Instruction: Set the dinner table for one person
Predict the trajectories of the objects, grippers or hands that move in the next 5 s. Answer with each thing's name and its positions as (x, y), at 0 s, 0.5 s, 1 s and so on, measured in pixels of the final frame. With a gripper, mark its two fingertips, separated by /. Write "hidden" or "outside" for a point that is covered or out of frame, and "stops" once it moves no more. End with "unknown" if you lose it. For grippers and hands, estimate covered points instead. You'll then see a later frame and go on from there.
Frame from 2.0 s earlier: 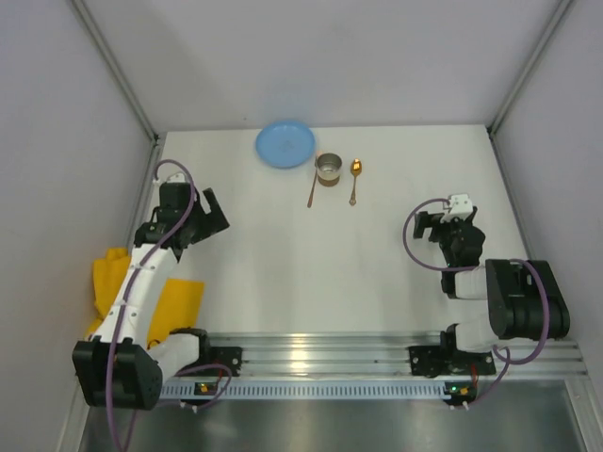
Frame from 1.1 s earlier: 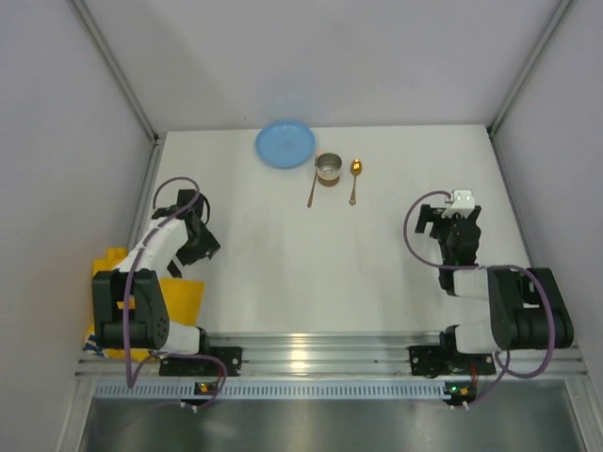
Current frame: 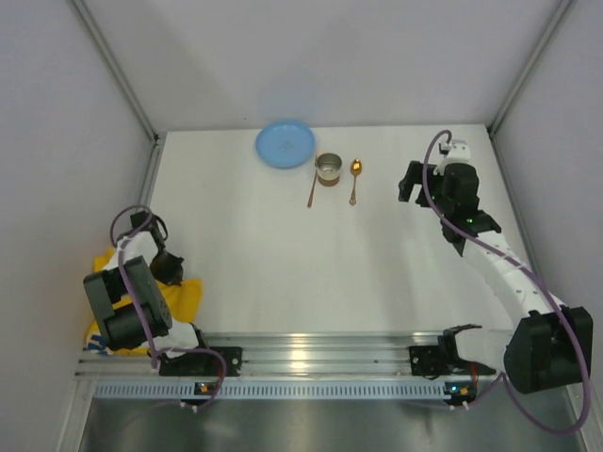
yellow placemat: (142, 302) (183, 269) (239, 259) (279, 271) (290, 273) (290, 273) (291, 272) (300, 266) stops
robot's left gripper: (181, 283)/(181, 283) (263, 265)/(263, 265) (333, 257)/(333, 257) (369, 286)/(375, 289) (312, 220)/(345, 228) (207, 264)/(236, 253) (212, 268)/(238, 258) (219, 253)/(243, 244) (220, 239)/(244, 229) (213, 214)/(238, 202) (206, 223)/(233, 210)
robot's right gripper: (401, 183)/(434, 186) (408, 198)/(439, 207) (417, 198)/(450, 208) (430, 201)/(465, 212) (398, 211)/(428, 220) (364, 227)/(386, 236) (365, 242)/(365, 242) (386, 232)/(386, 232) (379, 213)/(403, 218) (358, 155)/(377, 157) (359, 182)/(372, 181)

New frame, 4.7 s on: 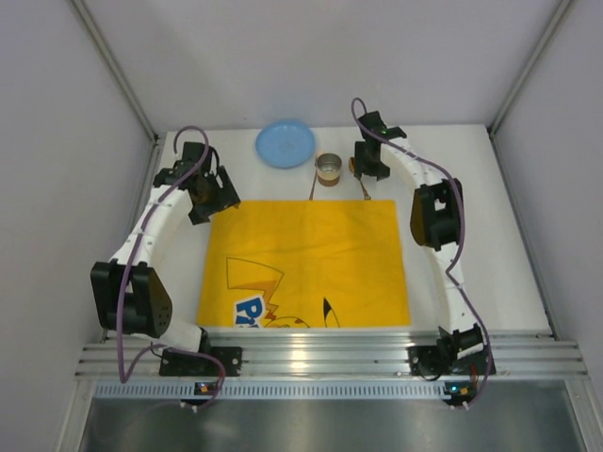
gold spoon: (359, 176) (361, 176) (363, 176) (377, 182) (384, 228) (379, 263) stops
copper fork: (314, 179) (314, 179) (314, 179) (314, 179) (314, 179) (314, 179) (314, 179) (314, 179) (314, 178) (314, 163) (287, 164)
robot's left gripper: (209, 219)/(235, 206) (205, 226)/(231, 213) (202, 226)/(228, 214) (200, 226)/(228, 214) (207, 229)/(237, 217) (211, 218)/(241, 206) (250, 186)/(279, 180) (297, 179)/(322, 180) (312, 178)/(316, 178) (315, 175)/(315, 175) (286, 98)/(286, 98)
robot's right gripper: (360, 179)/(375, 179) (360, 184)/(370, 184) (363, 183)/(364, 183) (384, 162)/(384, 162) (388, 256)/(389, 256) (378, 269)/(379, 269) (364, 262)/(392, 263) (380, 245)/(410, 247) (390, 250)/(420, 251) (392, 250)/(422, 252) (378, 209)/(408, 212)

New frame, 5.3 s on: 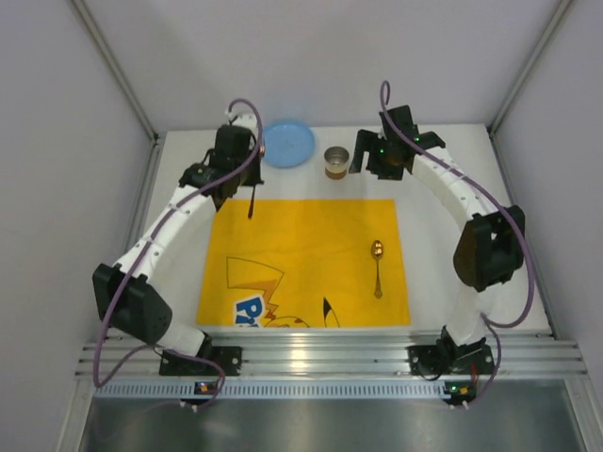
blue plate: (285, 144) (285, 144) (285, 144) (285, 144) (285, 144) (285, 144) (286, 144) (288, 144) (289, 144) (294, 163) (300, 244)
metal cup: (336, 163) (336, 163) (336, 164) (344, 161) (363, 178) (367, 208) (368, 218) stops
copper fork: (256, 179) (238, 251) (240, 260) (242, 267) stops
robot's left gripper: (256, 171)/(256, 171) (238, 248)/(238, 248) (240, 259)/(240, 259) (242, 265)/(242, 265) (228, 267)/(249, 267) (219, 232)/(251, 229) (229, 179)/(259, 172) (249, 172)/(271, 159) (266, 160)/(266, 160) (267, 160)/(267, 160) (266, 246)/(266, 246)
robot's right gripper: (352, 172)/(379, 177) (336, 155)/(358, 163) (347, 167)/(349, 167) (350, 167)/(352, 167) (376, 183)/(378, 183) (378, 211)/(380, 212) (372, 216)/(396, 217) (405, 198)/(433, 201) (407, 204)/(435, 206) (409, 197)/(438, 199) (410, 195)/(441, 198)

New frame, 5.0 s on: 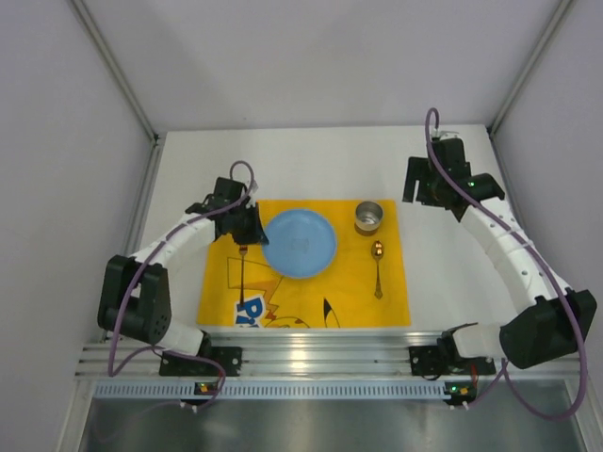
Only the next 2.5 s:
blue plate: (300, 243) (301, 260) stops
robot's left gripper: (267, 241)/(267, 241) (259, 254)/(282, 253) (193, 204)/(224, 196) (197, 236)/(226, 232) (200, 223)/(229, 221) (200, 222)/(229, 221)
robot's right gripper: (410, 194)/(440, 197) (412, 206)/(446, 210) (410, 219)/(446, 223) (405, 231)/(439, 235) (420, 217)/(454, 227) (416, 224)/(449, 223)

